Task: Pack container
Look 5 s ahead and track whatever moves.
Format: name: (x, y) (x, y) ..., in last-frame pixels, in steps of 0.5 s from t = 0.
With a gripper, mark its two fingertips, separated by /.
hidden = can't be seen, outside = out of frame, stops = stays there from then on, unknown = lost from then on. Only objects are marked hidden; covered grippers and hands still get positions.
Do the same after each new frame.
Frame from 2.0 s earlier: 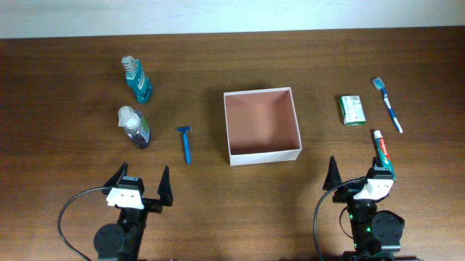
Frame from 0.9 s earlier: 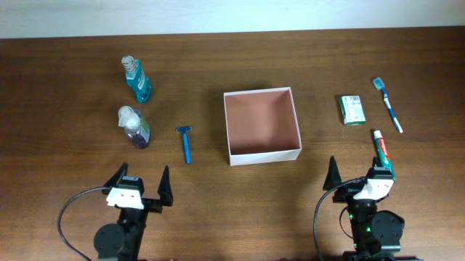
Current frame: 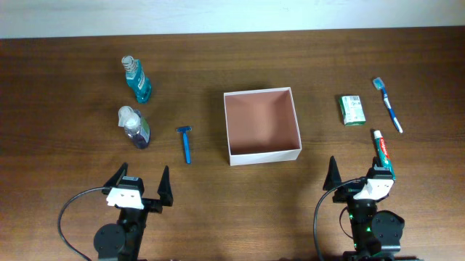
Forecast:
robot's left gripper: (128, 164)/(166, 167) (128, 164)/(166, 167) (128, 164)/(166, 167) (128, 164)/(166, 167) (128, 162)/(166, 166) (124, 158)/(167, 168) (99, 146)/(147, 151) (102, 121)/(145, 122) (105, 118)/(144, 117) (109, 119)/(145, 118) (116, 126)/(149, 125)

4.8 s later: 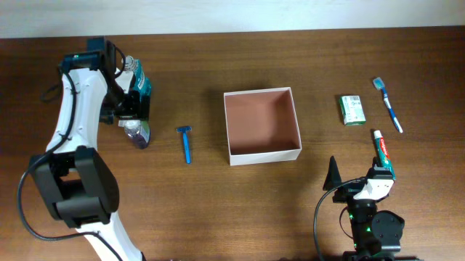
clear pump bottle with purple liquid: (135, 128) (136, 127) (135, 126) (135, 126) (134, 126) (134, 127) (135, 126) (136, 126) (138, 121) (152, 105) (192, 88)
robot's left gripper: (114, 122)/(148, 121) (116, 124)/(150, 123) (122, 123)/(149, 122) (126, 122)/(146, 121) (121, 114)/(144, 113) (123, 115)/(142, 114) (126, 117)/(138, 116) (127, 117)/(137, 116) (127, 119)/(137, 119) (139, 89)/(150, 89) (185, 72)/(196, 75)

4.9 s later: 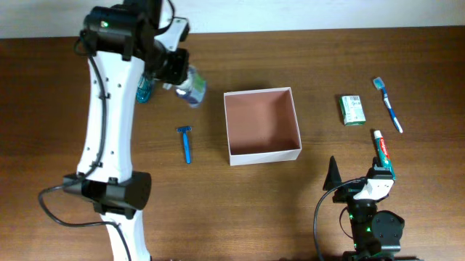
clear pump bottle with purple liquid: (188, 86) (209, 97) (230, 108) (251, 118) (252, 119) (247, 115) (239, 109) (239, 105) (238, 107) (235, 112) (235, 114)
robot's left gripper: (179, 75)/(189, 77) (226, 73)/(237, 77) (247, 77)/(252, 80) (260, 89)/(267, 93) (263, 94)/(268, 97) (257, 92)/(264, 96) (240, 85)/(250, 90) (240, 84)/(251, 89) (239, 83)/(249, 88) (233, 85)/(246, 90) (233, 82)/(248, 89)

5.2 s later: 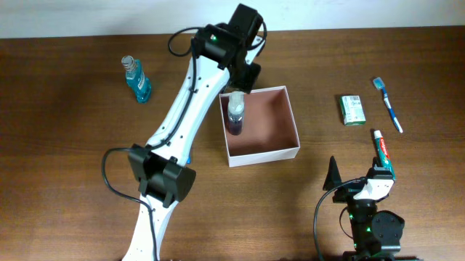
teal mouthwash bottle: (137, 80) hidden hidden (137, 80) (137, 80) (137, 80) (137, 80) (137, 80) (138, 80) (141, 76) (151, 52)
robot's left gripper: (233, 75)/(250, 82) (156, 57)/(196, 61) (103, 61)/(143, 58) (110, 62)/(146, 61) (118, 69)/(152, 70) (124, 77)/(156, 77) (125, 74)/(155, 75) (127, 70)/(150, 72) (131, 73)/(145, 74) (132, 74)/(144, 75) (133, 57)/(145, 57)

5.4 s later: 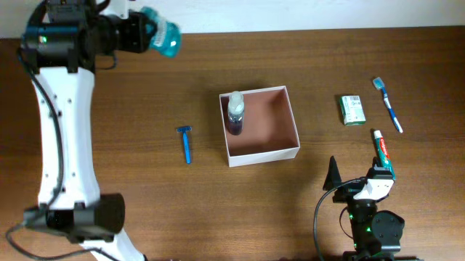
teal mouthwash bottle: (160, 33) (231, 54) (273, 79) (267, 88) (261, 94) (259, 100) (256, 108) (253, 110) (252, 111) (243, 130) (243, 133)
robot's left gripper: (147, 27)/(161, 29) (245, 50)/(258, 58) (264, 66)/(276, 73) (259, 70)/(270, 76) (260, 82)/(272, 88) (254, 83)/(267, 87) (253, 94)/(266, 97) (249, 95)/(261, 98) (249, 95)/(261, 98) (248, 92)/(265, 96) (251, 89)/(265, 92)

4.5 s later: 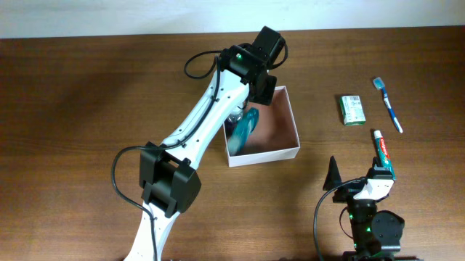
robot's left gripper: (248, 92)/(265, 96) (251, 89)/(265, 92) (245, 55)/(267, 62) (227, 59)/(267, 73) (186, 118)/(229, 132) (207, 156)/(244, 169) (209, 154)/(243, 167) (215, 148)/(245, 160) (220, 149)/(242, 158) (221, 151)/(238, 159) (224, 153)/(235, 157)

